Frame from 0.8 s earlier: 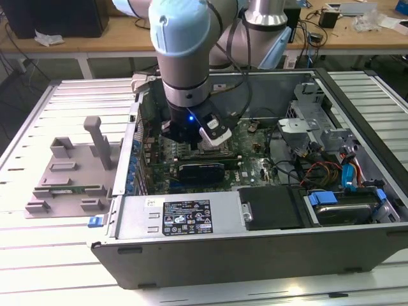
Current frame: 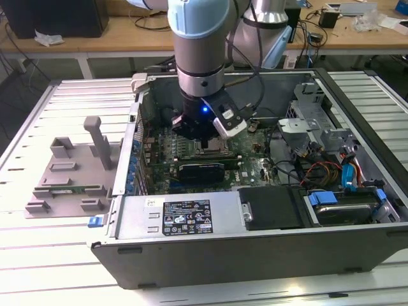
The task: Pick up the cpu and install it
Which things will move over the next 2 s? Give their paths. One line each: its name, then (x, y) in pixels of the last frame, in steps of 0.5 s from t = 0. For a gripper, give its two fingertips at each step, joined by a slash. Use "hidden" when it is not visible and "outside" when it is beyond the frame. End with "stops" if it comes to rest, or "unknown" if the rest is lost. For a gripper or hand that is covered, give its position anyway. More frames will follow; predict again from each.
gripper: (204, 145)/(204, 145) (209, 141)/(209, 141) (210, 138)/(210, 138) stops

